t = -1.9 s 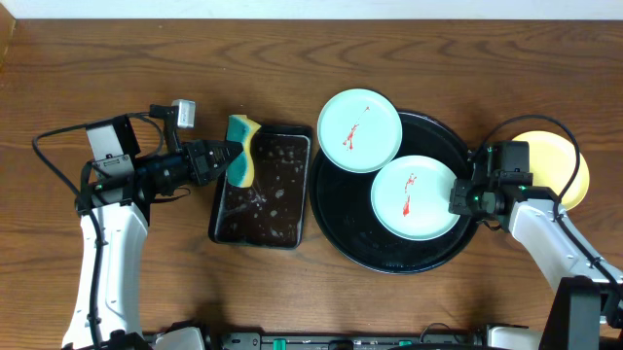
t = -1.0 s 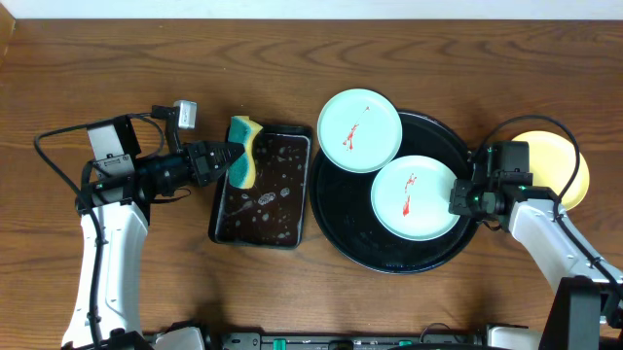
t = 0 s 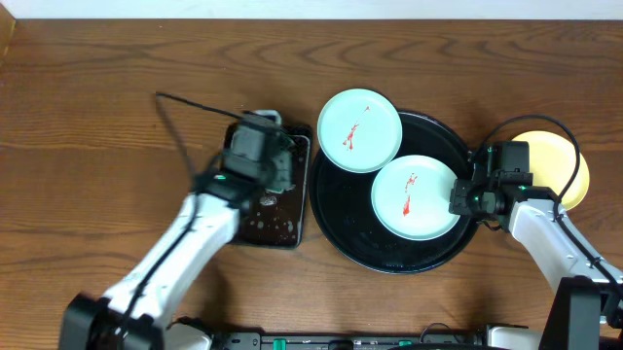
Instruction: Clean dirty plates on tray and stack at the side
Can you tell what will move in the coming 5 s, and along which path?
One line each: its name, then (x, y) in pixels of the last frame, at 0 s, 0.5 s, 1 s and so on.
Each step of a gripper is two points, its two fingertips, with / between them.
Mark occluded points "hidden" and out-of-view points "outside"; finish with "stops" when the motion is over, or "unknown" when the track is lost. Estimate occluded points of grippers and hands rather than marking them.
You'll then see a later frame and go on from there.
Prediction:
green and yellow sponge: (278, 163) (284, 165) (333, 177) (382, 188) (405, 189) (410, 184) (400, 189) (404, 180) (391, 170) (356, 169) (320, 168)
robot's left gripper: (271, 157)/(274, 157) (266, 165)/(269, 165) (372, 151)/(375, 151) (417, 188)/(419, 188) (391, 181)/(394, 181) (421, 168)/(423, 168) (397, 189)/(399, 189) (402, 175)/(405, 175) (428, 189)/(430, 190) (389, 184)/(391, 184) (343, 170)/(346, 170)

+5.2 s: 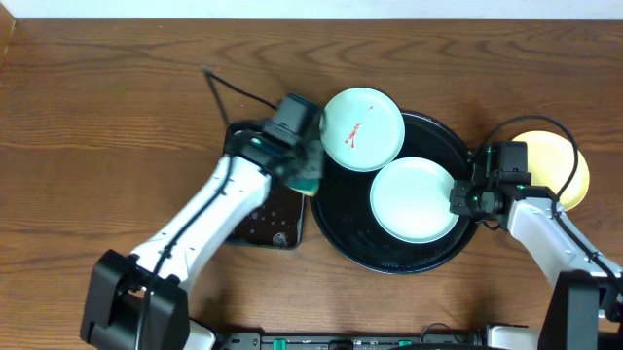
green and yellow sponge: (306, 167) (291, 175) (276, 183) (264, 189) (263, 189) (260, 194) (257, 198) (257, 199) (257, 201) (256, 203) (255, 198)
pale green plate: (415, 200) (421, 192) (427, 184) (431, 173) (433, 155) (440, 145) (446, 137) stops
robot's left gripper: (302, 159)/(304, 159) (258, 172)/(263, 171) (249, 176)/(272, 173) (249, 176)/(273, 173) (245, 179)/(274, 176) (240, 192)/(270, 190) (254, 192)/(257, 192) (235, 194)/(271, 191) (239, 203)/(265, 201) (245, 202)/(260, 201) (244, 164)/(280, 160)
robot's right gripper: (453, 197)/(464, 199) (450, 190)/(450, 190) (459, 186)/(459, 186) (480, 168)/(480, 168) (477, 146)/(477, 146) (483, 137)/(483, 137) stops

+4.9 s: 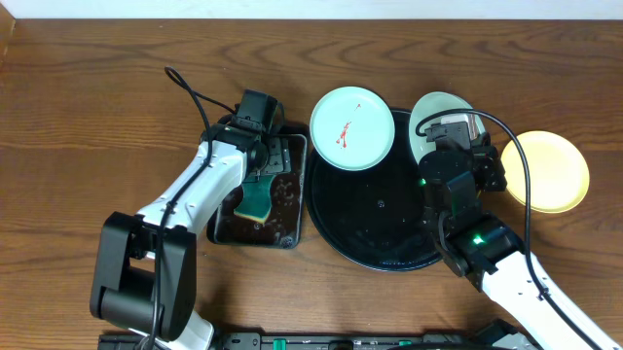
pale green plate: (446, 137) (446, 137) (446, 137) (447, 138) (451, 140) (484, 147) (551, 159) (551, 164) (541, 167) stops
robot's left gripper: (243, 163)/(280, 159) (249, 169)/(271, 167) (250, 173)/(269, 171) (254, 171)/(259, 171) (236, 174)/(271, 171) (239, 187)/(265, 185) (246, 189)/(275, 188) stops
robot's right gripper: (484, 136)/(484, 136) (484, 136)/(484, 136) (484, 136)/(484, 136) (484, 136)/(484, 136) (484, 136)/(484, 136) (528, 157)/(528, 157) (592, 198)/(592, 198) (574, 179)/(585, 203) (492, 134)/(525, 154) (416, 113)/(454, 108) (381, 126)/(407, 120)

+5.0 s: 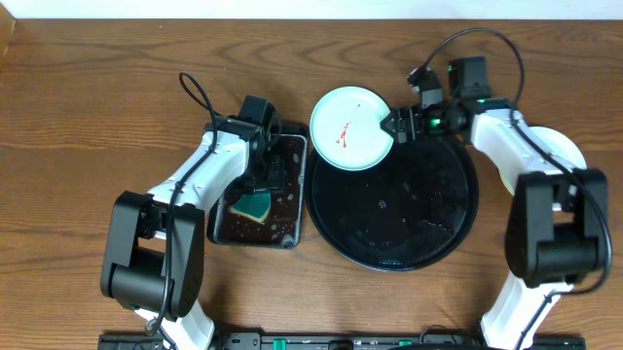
pale green plate: (352, 128) (350, 130) (376, 157) (384, 176) stops
robot's left gripper: (247, 189)/(276, 188) (247, 189)/(276, 188) (247, 189)/(276, 188) (251, 193)/(267, 192) (247, 193)/(269, 193) (246, 198)/(271, 197) (256, 198)/(260, 198) (243, 192)/(273, 189) (249, 192)/(271, 190) (247, 194)/(269, 192) (256, 197)/(258, 196)
robot's right gripper: (381, 126)/(407, 120) (387, 132)/(389, 131) (419, 152)/(419, 152) (426, 172)/(426, 172) stops

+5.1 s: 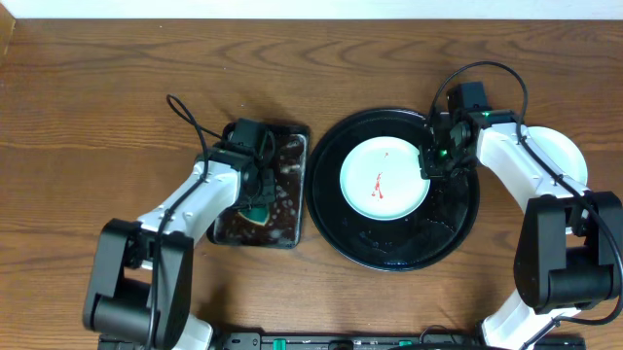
green and yellow sponge: (256, 206) (269, 169) (263, 150) (262, 149) (262, 149) (262, 149) (267, 151) (276, 154) (273, 155) (267, 155) (287, 166)
robot's left gripper: (256, 197)/(258, 196) (266, 165)/(269, 164) (260, 150)/(261, 149) (260, 148)/(261, 147) (260, 148)/(261, 147) (260, 147)/(261, 147) (260, 147)/(261, 147) (269, 153)/(270, 153) (268, 137)/(270, 137) (258, 148)/(261, 148) (276, 173)/(278, 174)

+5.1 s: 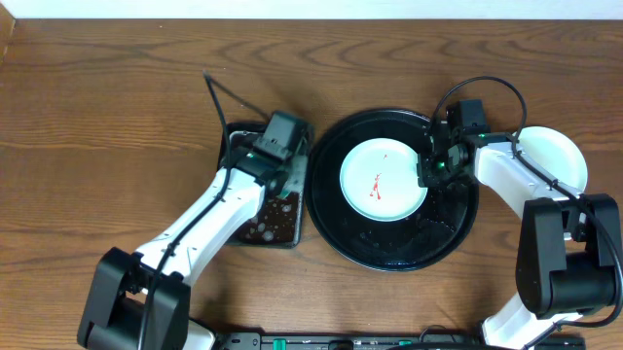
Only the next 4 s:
green and yellow sponge: (292, 169) (375, 153) (377, 177) (369, 170) (378, 160) (373, 169) (355, 166) (362, 161) (353, 186)
robot's left gripper: (289, 160)/(291, 161) (374, 153)/(376, 154) (382, 184)/(384, 184) (356, 170)/(359, 170) (386, 152)/(388, 153) (368, 168)/(371, 168) (345, 174)/(347, 174) (376, 155)/(378, 155) (358, 185)/(361, 185)

